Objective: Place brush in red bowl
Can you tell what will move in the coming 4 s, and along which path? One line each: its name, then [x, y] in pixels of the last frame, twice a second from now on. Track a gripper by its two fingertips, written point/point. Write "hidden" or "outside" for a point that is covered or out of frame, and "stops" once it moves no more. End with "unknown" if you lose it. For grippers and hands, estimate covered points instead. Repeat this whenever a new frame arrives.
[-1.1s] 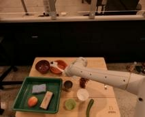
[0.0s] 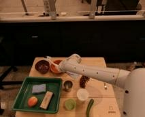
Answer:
white dish brush: [52, 62] [52, 62] [52, 62] [52, 62] [53, 62] [54, 62] [55, 61] [55, 61] [55, 63]
robot's right gripper: [57, 68]/[57, 67] [56, 68]/[57, 67] [56, 68]/[57, 67] [56, 68]/[57, 67] [56, 68]/[57, 67] [57, 67]/[58, 66] [58, 67]/[59, 66] [56, 69]/[61, 64] [54, 71]/[63, 62]

